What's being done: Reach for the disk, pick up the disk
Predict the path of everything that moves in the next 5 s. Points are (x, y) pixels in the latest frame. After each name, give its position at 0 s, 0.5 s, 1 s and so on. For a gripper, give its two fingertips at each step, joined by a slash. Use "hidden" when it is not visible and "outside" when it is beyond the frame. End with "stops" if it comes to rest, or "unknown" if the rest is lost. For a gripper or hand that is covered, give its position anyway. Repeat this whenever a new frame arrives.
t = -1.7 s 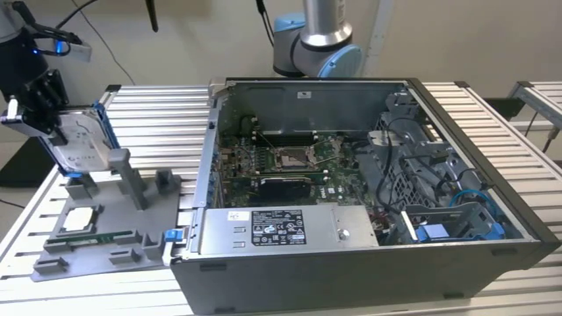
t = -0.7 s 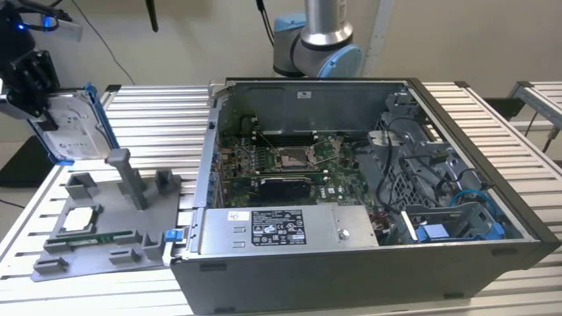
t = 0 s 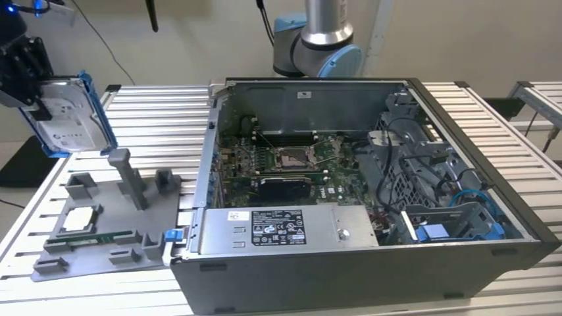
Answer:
hard disk in blue caddy: (62, 116) (57, 107) (53, 98) (49, 90) (44, 81) (40, 73) (37, 66) (34, 63) (34, 60) stops
gripper: (56, 122)/(56, 122) (52, 116)/(52, 116) (43, 99)/(43, 99) (38, 92)/(38, 92) (36, 88)/(36, 88) (33, 83)/(33, 83) (30, 78)/(30, 78) (27, 73)/(27, 73) (27, 72)/(27, 72) (30, 71)/(30, 71) (32, 70)/(32, 70)

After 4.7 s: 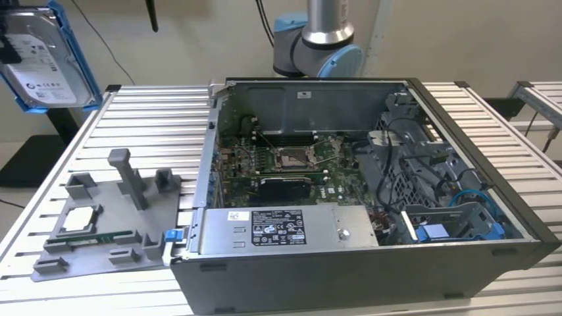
hard disk in blue caddy: (37, 59) (37, 58) (37, 58) (36, 57) (35, 54) (32, 49) (29, 44) (26, 39) stops
gripper: (31, 71)/(31, 71) (32, 70)/(32, 70) (32, 70)/(32, 70) (31, 70)/(31, 70) (30, 67)/(30, 67) (27, 62)/(27, 62) (23, 56)/(23, 56) (21, 51)/(21, 51) (21, 51)/(21, 51) (24, 51)/(24, 51) (26, 51)/(26, 51)

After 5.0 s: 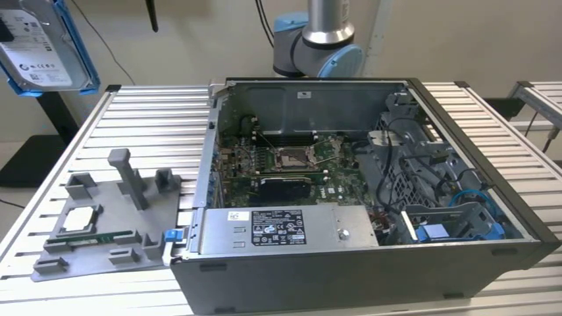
hard disk in blue caddy: (30, 37) (31, 37) (32, 37) (35, 37) (42, 37) (52, 37) (62, 37) (73, 37) (84, 37) (95, 37) (106, 37)
gripper: (26, 51)/(26, 51) (26, 51)/(26, 51) (27, 51)/(27, 51) (31, 51)/(31, 51) (38, 51)/(38, 51) (48, 51)/(48, 51) (59, 50)/(59, 50) (70, 50)/(70, 50) (82, 50)/(82, 50) (94, 50)/(94, 50) (106, 50)/(106, 50)

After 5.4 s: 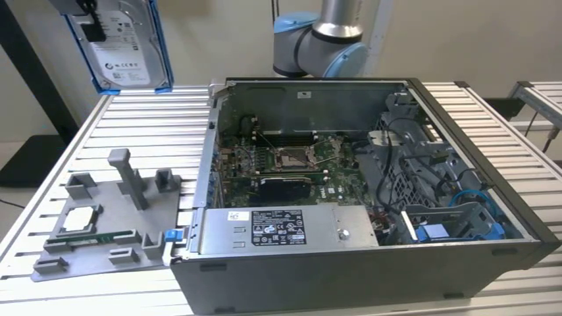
hard disk in blue caddy: (115, 37) (126, 37) (138, 37) (150, 37) (161, 37) (172, 37) (183, 37) (194, 37) (204, 37) (215, 37) (217, 37)
gripper: (115, 50)/(115, 50) (127, 49)/(127, 49) (138, 49)/(138, 49) (150, 49)/(150, 49) (162, 49)/(162, 49) (173, 49)/(173, 49) (185, 48)/(185, 48) (195, 48)/(195, 48) (205, 48)/(205, 48) (212, 48)/(212, 48) (213, 48)/(213, 48)

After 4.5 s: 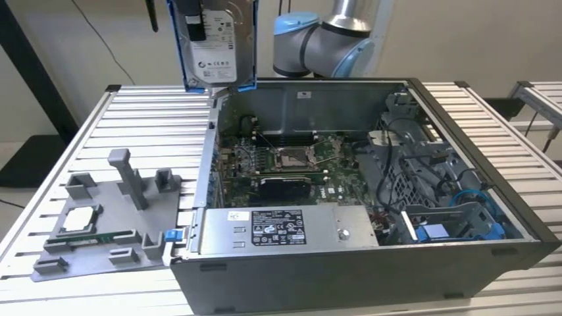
hard disk in blue caddy: (215, 37) (217, 37) (219, 38) (221, 38) (223, 38) (228, 40) (235, 41) (252, 45) (264, 49) (269, 52) (271, 55)
gripper: (212, 48)/(212, 48) (213, 48)/(213, 48) (213, 48)/(213, 48) (214, 48)/(214, 48) (218, 49)/(218, 49) (225, 50)/(225, 50) (233, 52)/(233, 52) (243, 55)/(243, 55) (260, 61)/(260, 61) (265, 65)/(265, 65) (267, 68)/(267, 68)

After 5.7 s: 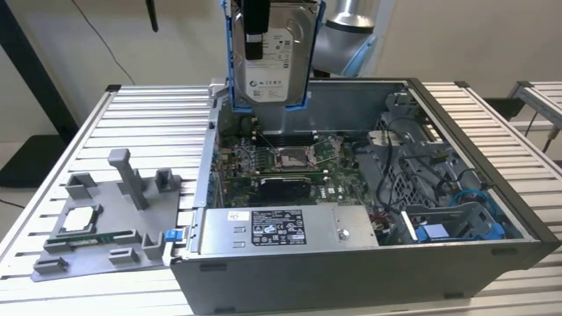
hard disk in blue caddy: (272, 55) (282, 58) (291, 60) (301, 63) (311, 66) (316, 70) (319, 74) (322, 78) (324, 80) (327, 82) (332, 87)
gripper: (268, 69)/(268, 69) (274, 71)/(274, 71) (286, 73)/(286, 73) (298, 75)/(298, 75) (305, 78)/(305, 78) (308, 83)/(308, 83) (311, 88)/(311, 88) (313, 92)/(313, 92) (314, 93)/(314, 93) (317, 95)/(317, 95) (323, 100)/(323, 100)

